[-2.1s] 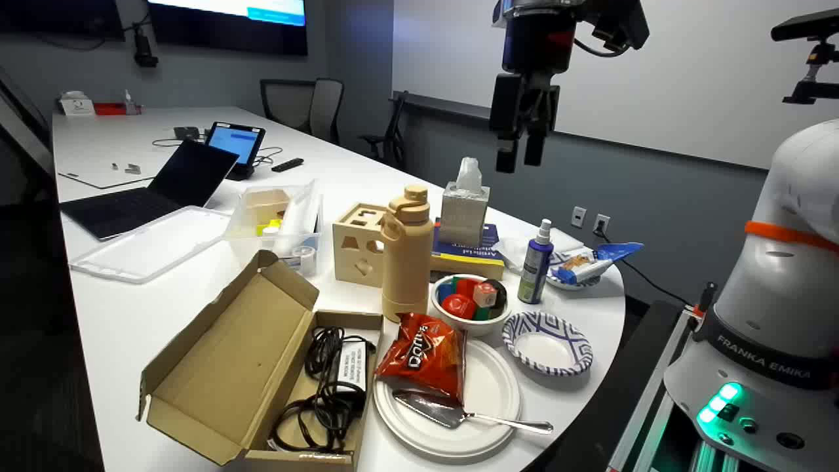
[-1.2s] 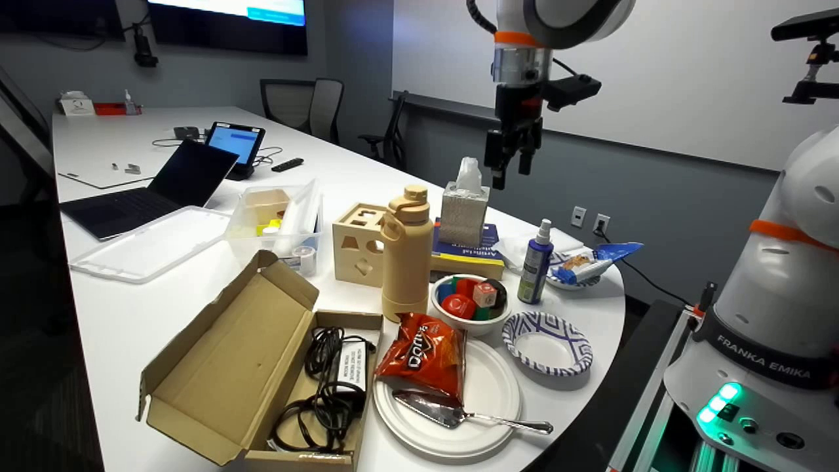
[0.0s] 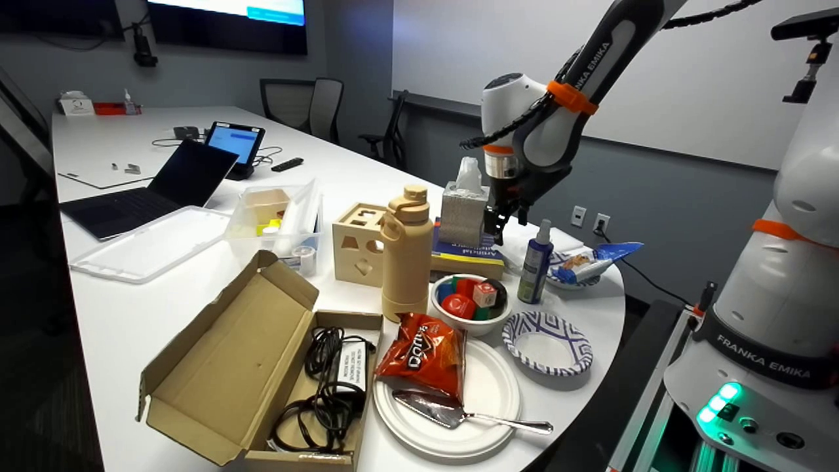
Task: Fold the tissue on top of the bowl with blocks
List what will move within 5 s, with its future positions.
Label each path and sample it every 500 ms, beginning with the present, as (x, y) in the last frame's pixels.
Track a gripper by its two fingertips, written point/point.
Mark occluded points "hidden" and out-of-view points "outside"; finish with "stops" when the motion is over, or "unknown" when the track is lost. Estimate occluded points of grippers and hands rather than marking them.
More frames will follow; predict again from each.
white tissue: (528, 249) (528, 249) (528, 249) (528, 249) (528, 248) (523, 239) (519, 229) (517, 196) (527, 161) (525, 190) (543, 247)
gripper: (521, 225)/(499, 244) (523, 235)/(501, 253) (525, 240)/(504, 258) (518, 251)/(508, 261) (514, 258)/(514, 258) (510, 238)/(510, 238) (513, 204)/(513, 205) (519, 157)/(518, 157) (528, 116)/(528, 116) (536, 144)/(536, 144) (550, 209)/(550, 209)

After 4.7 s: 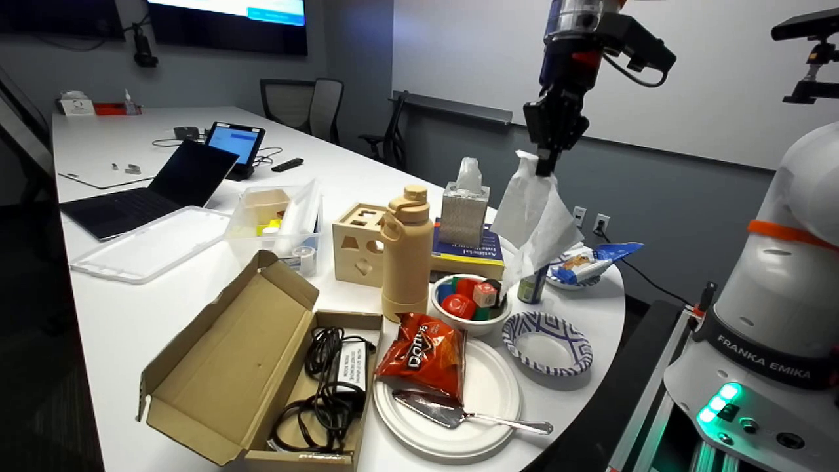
white tissue: (536, 227) (548, 265) (505, 250) (468, 219) (464, 228) (468, 249) (472, 269) (477, 274) (483, 279) (480, 284) (476, 287)
gripper: (544, 178)/(544, 178) (551, 226)/(551, 226) (510, 216)/(510, 216) (477, 186)/(476, 185) (467, 180)/(467, 179) (477, 233)/(476, 233) (497, 258)/(496, 258) (528, 257)/(528, 257) (517, 250)/(516, 250) (497, 265)/(497, 265) (492, 272)/(492, 273)

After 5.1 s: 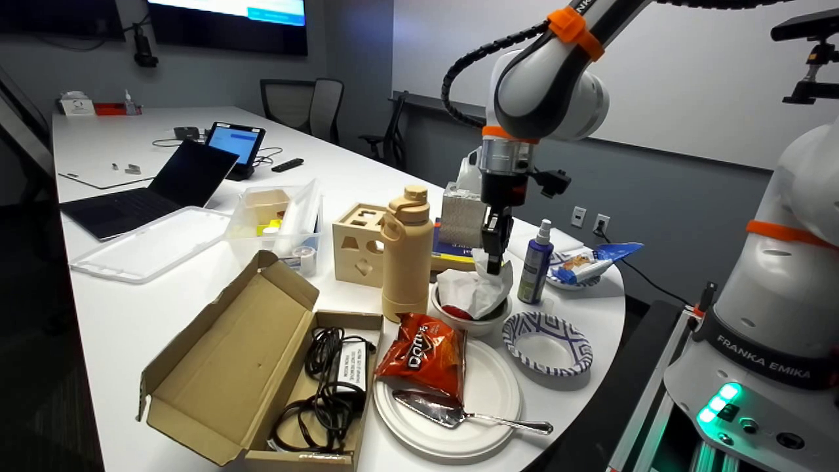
gripper: (494, 273)/(494, 273) (488, 264)/(488, 264) (495, 272)/(495, 272) (499, 281)/(499, 281) (501, 298)/(501, 298) (499, 299)/(505, 308) (489, 264)/(493, 280) (500, 249)/(498, 261) (510, 265)/(501, 271) (509, 286)/(497, 288) (507, 302)/(494, 305)

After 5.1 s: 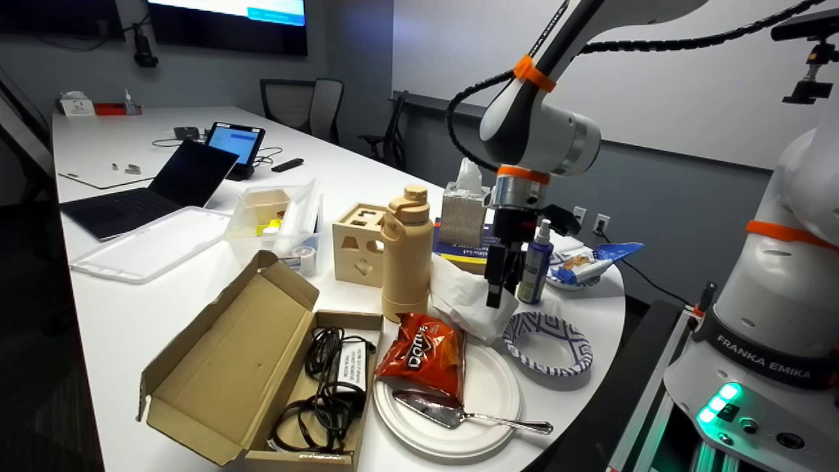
white tissue: (473, 296) (472, 296) (473, 295) (473, 289) (501, 285) (514, 292) (519, 303) (511, 303) (504, 300) (499, 294) (488, 287)
gripper: (507, 304)/(494, 308) (509, 315)/(504, 316) (521, 305)/(521, 305) (515, 288)/(515, 288) (542, 276)/(541, 276) (569, 285)/(569, 285) (574, 311)/(573, 311) (563, 320)/(562, 320) (545, 311)/(544, 311) (526, 293)/(526, 293) (501, 278)/(500, 278)

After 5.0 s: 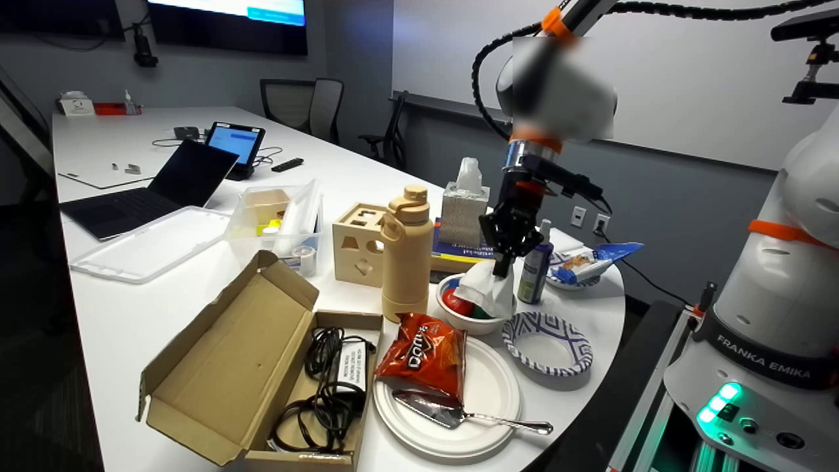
white tissue: (488, 287) (485, 279) (483, 276) (481, 273) (479, 271) (477, 269) (480, 269) (482, 270) stops
gripper: (501, 278)/(500, 278) (485, 267)/(484, 267) (470, 258)/(469, 258) (466, 260)/(466, 259) (468, 263)/(468, 263) (466, 258)/(466, 258) (469, 266)/(468, 265) (479, 270)/(461, 255) (483, 265)/(453, 239) (482, 252)/(452, 228) (485, 251)/(452, 230)

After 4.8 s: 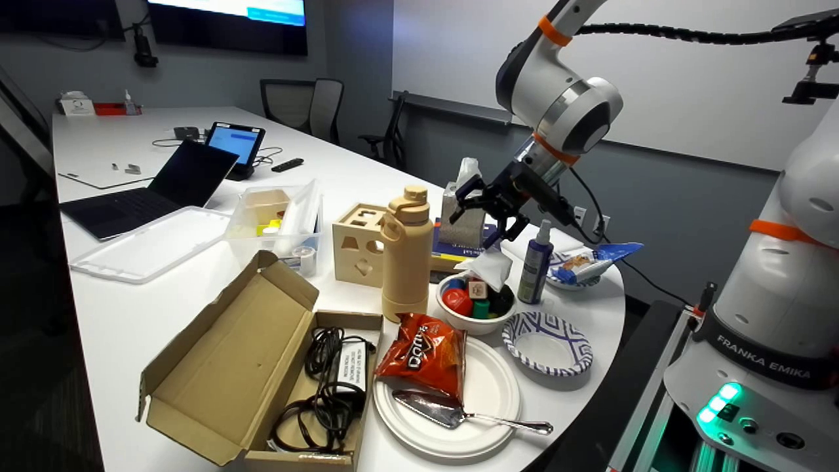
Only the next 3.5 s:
gripper: (483, 247)/(452, 225) (491, 256)/(456, 239) (497, 265)/(461, 250) (496, 262)/(461, 247) (494, 263)/(458, 251) (493, 266)/(457, 258) (495, 257)/(460, 252) (503, 231)/(467, 229)

